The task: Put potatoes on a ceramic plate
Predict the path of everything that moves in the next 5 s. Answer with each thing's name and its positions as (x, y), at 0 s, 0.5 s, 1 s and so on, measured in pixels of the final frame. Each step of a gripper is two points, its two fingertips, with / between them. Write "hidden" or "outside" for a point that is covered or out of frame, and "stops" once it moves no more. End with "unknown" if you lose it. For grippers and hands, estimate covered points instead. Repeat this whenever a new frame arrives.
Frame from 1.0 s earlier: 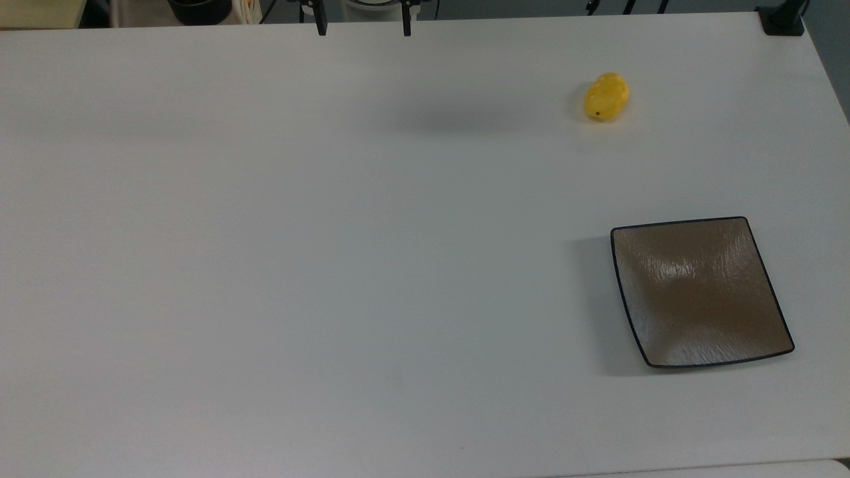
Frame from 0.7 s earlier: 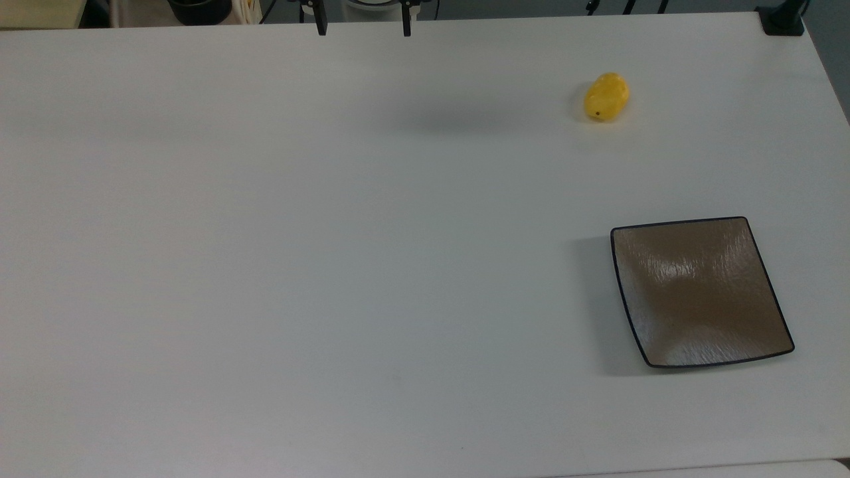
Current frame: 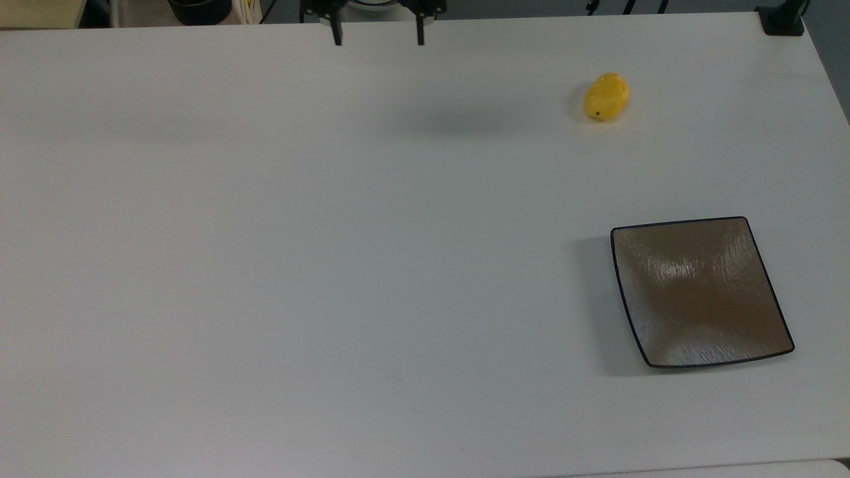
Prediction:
yellow potato: (607, 97) (607, 97) (607, 97) (607, 97) (607, 97) (607, 97) (607, 98) (610, 101) (613, 92) (616, 70) (633, 74)
gripper: (344, 42)/(419, 42) (450, 34)/(523, 32) outside outside (601, 41)/(658, 41) (596, 80)/(649, 82) (587, 97)/(638, 100) (592, 101)/(627, 103) (593, 101)/(628, 103) (594, 72)/(634, 73) (606, 77)/(652, 77)

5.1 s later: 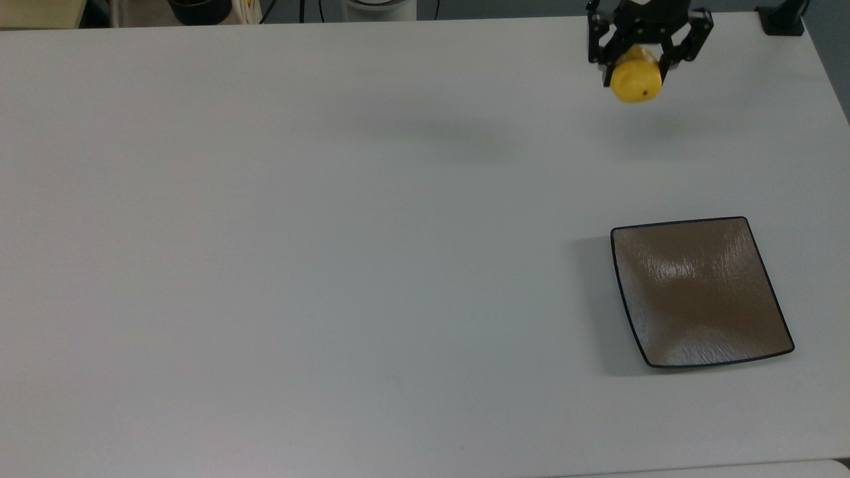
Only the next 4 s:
yellow potato: (636, 76) (673, 146) (682, 221) (680, 261) (686, 272) (691, 283) (685, 289) stops
gripper: (608, 84)/(654, 83) (643, 153)/(692, 148) (658, 238)/(705, 228) (659, 280)/(704, 269) (660, 282)/(707, 270) (656, 279)/(719, 262) (598, 221)/(669, 218) (454, 78)/(527, 91) outside/(403, 0)

